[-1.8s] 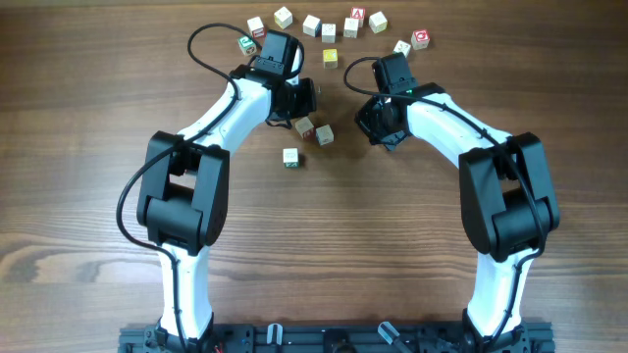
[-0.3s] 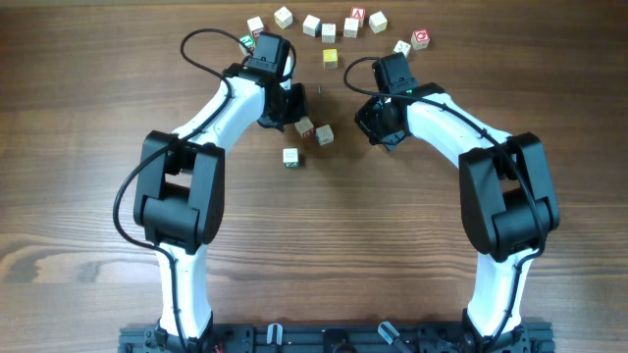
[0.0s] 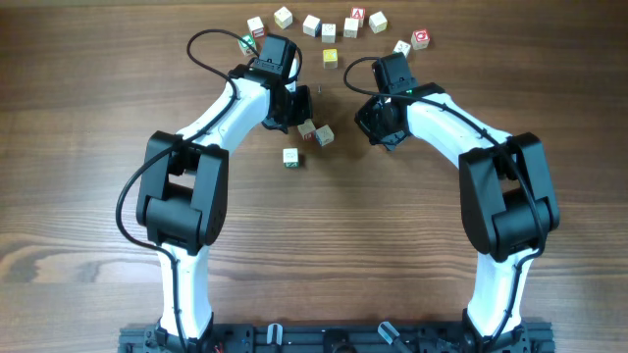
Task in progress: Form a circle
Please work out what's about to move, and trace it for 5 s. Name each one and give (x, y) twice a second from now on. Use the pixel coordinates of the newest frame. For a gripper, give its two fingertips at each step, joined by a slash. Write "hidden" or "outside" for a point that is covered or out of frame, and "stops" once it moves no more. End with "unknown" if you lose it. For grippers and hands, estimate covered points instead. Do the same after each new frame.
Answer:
robot's left gripper: (305, 117)/(305, 117) (303, 107)/(304, 106) (287, 101)/(287, 101) (287, 101)/(287, 101) (287, 101)/(287, 101) (237, 95)/(237, 95) (232, 97)/(232, 97) stops
robot's right gripper: (365, 130)/(367, 131) (364, 129)/(364, 129) (340, 125)/(341, 125) (331, 132)/(331, 132) (334, 127)/(334, 127) (301, 136)/(302, 136) (307, 137)/(308, 136) (309, 139)/(309, 139) (314, 135)/(314, 135) (314, 132)/(315, 132) (320, 123)/(320, 123)

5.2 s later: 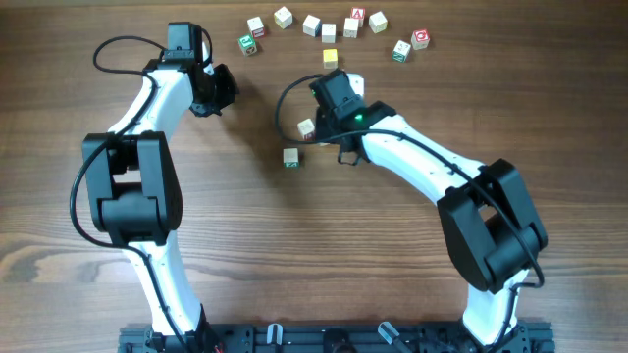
robot's right gripper: (336, 123)/(336, 123) (345, 124)/(346, 124) (343, 132)/(343, 132) (338, 133)/(338, 133) (337, 133)/(337, 133) (336, 133)/(337, 133) (334, 134)/(335, 134) (334, 127)/(334, 127) (337, 134)/(338, 134) (340, 143)/(340, 143) (341, 134)/(341, 134)

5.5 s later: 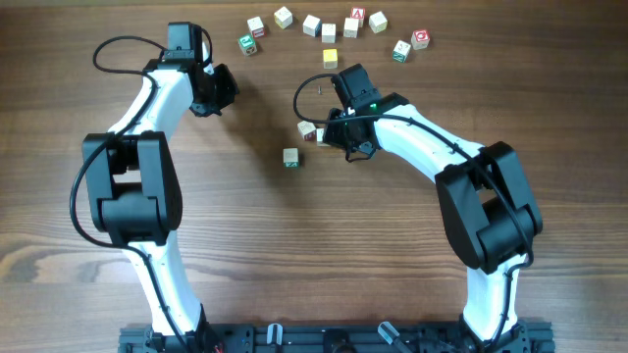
robot's left gripper: (232, 97)/(233, 97) (232, 97)/(233, 97) (232, 97)/(233, 97) (233, 99)/(233, 99) (240, 126)/(268, 124) (280, 154)/(303, 165) (288, 157)/(298, 162) (287, 147)/(295, 152) (294, 150)/(302, 156) (291, 154)/(301, 161) (302, 149)/(311, 157)
robot's right gripper: (335, 139)/(335, 139) (334, 139)/(335, 139) (333, 139)/(333, 140) (345, 136)/(346, 136) (373, 123)/(388, 130) (379, 120)/(396, 128) (379, 120)/(397, 128) (379, 119)/(396, 127) (379, 119)/(396, 127) (380, 115)/(397, 123) (379, 113)/(396, 120)

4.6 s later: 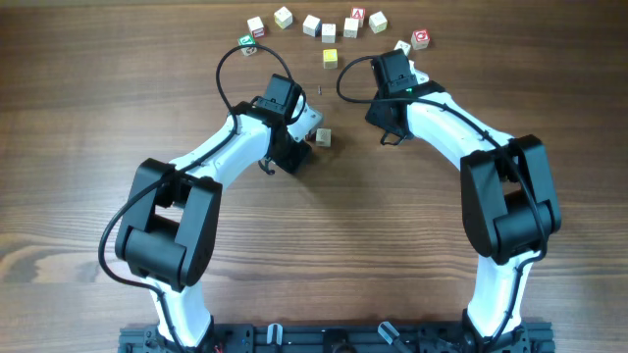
robot's left gripper: (291, 154)/(301, 161) (301, 148)/(311, 156) (300, 146)/(312, 156) (301, 145)/(312, 153) (302, 141)/(313, 150) (300, 142)/(313, 152) (290, 134)/(322, 160) (217, 63)/(266, 71) (178, 75)/(224, 66) (251, 98)/(251, 98) (282, 120)/(282, 120)
robot's right gripper: (380, 114)/(397, 122) (379, 113)/(396, 120) (379, 113)/(396, 120) (379, 113)/(396, 120) (379, 113)/(396, 120) (379, 113)/(396, 120) (379, 113)/(396, 120) (364, 113)/(397, 129) (348, 115)/(379, 128) (362, 110)/(376, 115) (371, 107)/(386, 113)

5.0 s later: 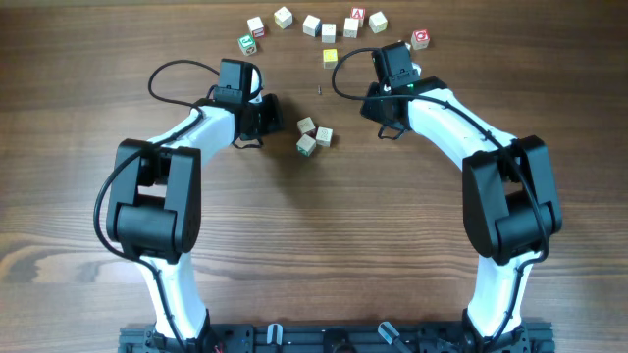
robot's left gripper: (282, 120)/(282, 120) (296, 126)/(296, 126) (297, 126)/(297, 126) (298, 129)/(298, 129) (298, 128)/(298, 128) (299, 132)/(299, 132) (299, 132)/(300, 132) (300, 132)/(300, 132) (299, 132)/(300, 131) (290, 127)/(290, 127) (297, 130)/(297, 130)

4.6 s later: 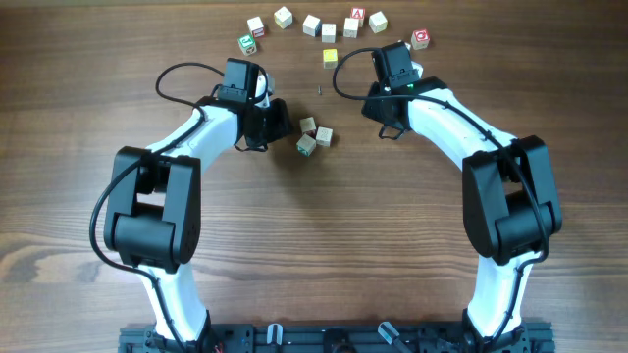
robot's right gripper: (374, 106)/(388, 112) (374, 106)/(388, 112) (374, 106)/(388, 112) (375, 108)/(383, 112) (332, 115)/(354, 123) (312, 132)/(339, 134) (319, 129)/(346, 131) (319, 128)/(345, 131) (319, 130)/(345, 133) (316, 129)/(348, 133) (348, 119)/(379, 129)

